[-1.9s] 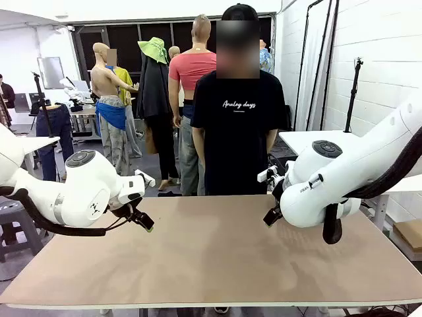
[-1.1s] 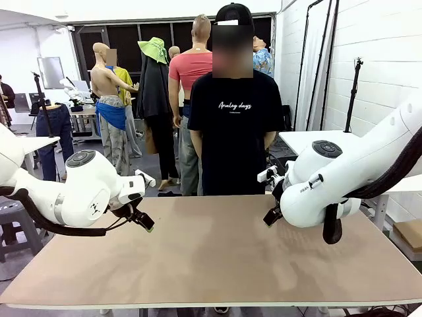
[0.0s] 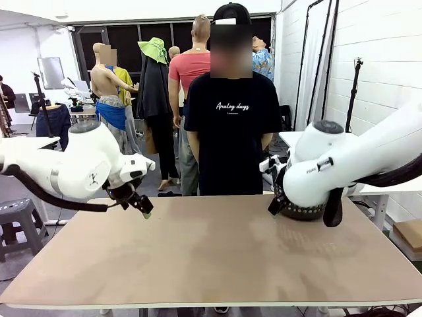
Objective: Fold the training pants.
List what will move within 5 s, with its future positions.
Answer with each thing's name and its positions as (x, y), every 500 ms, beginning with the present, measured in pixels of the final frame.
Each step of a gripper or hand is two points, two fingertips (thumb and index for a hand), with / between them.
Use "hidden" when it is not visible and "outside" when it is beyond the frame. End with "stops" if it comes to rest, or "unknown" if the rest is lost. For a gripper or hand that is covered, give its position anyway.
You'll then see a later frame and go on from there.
gray training pants: (304, 190) (304, 190) (304, 190) (304, 190) (304, 190) (304, 190) (304, 190) (304, 190) (298, 146) (292, 91) (274, 99)
hand on the left: outside outside outside outside (209, 197)/(204, 205) (232, 193)/(228, 201) (270, 185)/(268, 193) (308, 178)/(308, 186) (295, 138)/(297, 144) (269, 89)/(273, 93) (249, 83)/(253, 87)
hand on the right: outside outside outside outside (276, 173)/(280, 182) (276, 170)/(280, 178) (277, 165)/(281, 172) (277, 160)/(282, 166) (277, 160)/(282, 166) (276, 162)/(282, 167) (265, 145)/(268, 151)
robot's left gripper: (148, 218)/(128, 209) (147, 199)/(125, 191) (146, 186)/(124, 178) stops
robot's right gripper: (290, 205)/(273, 217) (301, 179)/(282, 192) (304, 169)/(286, 183) (306, 163)/(288, 179) stops

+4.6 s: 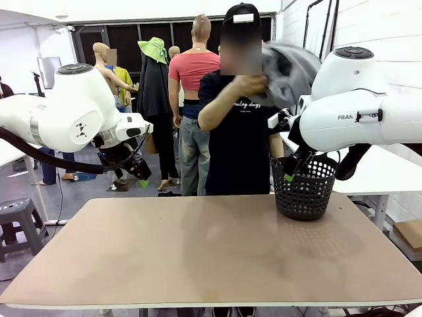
gray training pants: (290, 81) (270, 103) (251, 126) (231, 149) (228, 162) (226, 176) (224, 186) (224, 195) (224, 218) (213, 151) (212, 131)
hand on the left: (264, 79)/(268, 83) (245, 84)/(249, 89) (227, 89)/(231, 95) (208, 94)/(213, 101) (210, 120)/(214, 127) (212, 145)/(215, 153) (208, 153)/(210, 162) (201, 150)/(202, 159) (200, 172)/(200, 180) (171, 72)/(169, 80) (165, 37)/(163, 49)
hand on the right: (276, 162)/(282, 168) (262, 141)/(264, 147) (249, 120)/(247, 127) (235, 100)/(229, 106) (242, 122)/(239, 130) (248, 144)/(249, 153) (253, 149)/(253, 159) (257, 144)/(254, 152) (253, 172)/(251, 180) (260, 64)/(256, 72) (265, 32)/(259, 43)

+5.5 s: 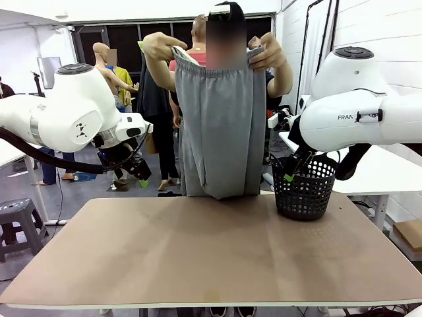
gray training pants: (222, 148) (228, 153) (231, 156) (228, 153) (225, 149) (221, 143) (218, 139) (214, 139) (213, 139) (217, 145) (224, 158)
hand on the left: (173, 53)/(187, 46) (200, 60)/(211, 55) (215, 74)/(224, 75) (207, 67)/(210, 74) (206, 60)/(207, 70) (218, 52)/(221, 62) (221, 47)/(226, 56) (211, 45)/(215, 56) (210, 44)/(213, 54) (218, 55)/(221, 65) (218, 79)/(218, 93)
hand on the right: (252, 45)/(249, 61) (244, 60)/(236, 73) (240, 69)/(234, 79) (245, 64)/(238, 74) (248, 68)/(241, 77) (247, 85)/(242, 91) (240, 137)/(238, 145) (238, 166)/(240, 177) (242, 160)/(246, 173) (242, 120)/(244, 133) (235, 73)/(229, 77)

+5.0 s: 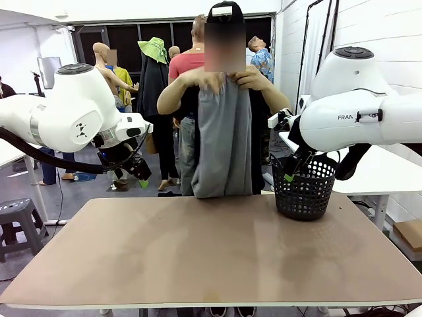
gray training pants: (224, 158) (219, 158) (218, 160) (214, 157) (212, 153) (209, 146) (207, 139) (208, 144) (209, 148) (210, 153) (213, 159)
hand on the left: (218, 79)/(218, 93) (204, 77)/(205, 87) (215, 77)/(216, 88) (210, 74)/(211, 83) (213, 68)/(215, 77) (209, 56)/(211, 66) (204, 46)/(206, 56) (207, 55)/(208, 67) (210, 65)/(209, 79) (212, 75)/(210, 90) (216, 85)/(214, 101)
hand on the right: (235, 73)/(229, 77) (234, 77)/(226, 85) (229, 78)/(221, 82) (235, 119)/(228, 121) (232, 134)/(226, 139) (234, 159)/(233, 171) (241, 172)/(234, 182) outside outside outside outside

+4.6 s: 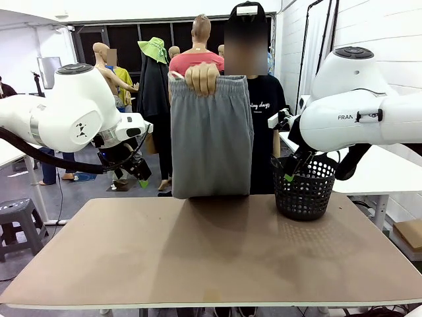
gray training pants: (212, 155) (213, 160) (214, 164) (214, 167) (214, 168) (216, 169) (217, 170) (219, 170) stops
hand on the left: (214, 78)/(212, 94) (217, 87)/(215, 103) (219, 95)/(217, 111) (219, 101)/(216, 117) (220, 104)/(218, 120) (223, 106)/(221, 122) (224, 106)/(222, 122) (227, 107)/(225, 122) (229, 107)/(227, 122) stops
robot's left gripper: (145, 185)/(122, 177) (145, 185)/(122, 177) (145, 185)/(122, 177) (136, 188)/(117, 174) (123, 190)/(117, 170) (122, 190)/(119, 170) (125, 187)/(130, 166) (142, 187)/(148, 166) (154, 182)/(158, 161) (156, 182)/(160, 161) (171, 183)/(173, 162)
robot's right gripper: (306, 163)/(288, 179) (306, 163)/(288, 179) (306, 163)/(288, 179) (306, 161)/(295, 180) (308, 157)/(310, 180) (309, 155)/(311, 178) (299, 157)/(303, 180) (281, 166)/(288, 189) (272, 157)/(275, 179) (272, 157)/(274, 179) (262, 160)/(264, 181)

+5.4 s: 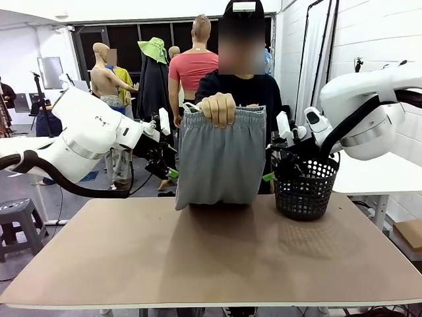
robot's left gripper: (177, 175)/(177, 154) (182, 184)/(185, 163) (175, 182)/(178, 162) (186, 181)/(187, 161) (193, 174)/(192, 153) (197, 172)/(197, 152) (199, 163)/(198, 144) (202, 155)/(199, 139) (210, 153)/(206, 139) (212, 150)/(208, 137) (213, 144)/(210, 133)
robot's right gripper: (261, 156)/(263, 178) (259, 158)/(262, 180) (259, 158)/(262, 181) (256, 157)/(260, 180) (252, 153)/(257, 177) (248, 149)/(254, 173) (247, 147)/(253, 169) (244, 141)/(249, 162) (240, 138)/(244, 157) (240, 132)/(245, 148) (237, 134)/(240, 146)

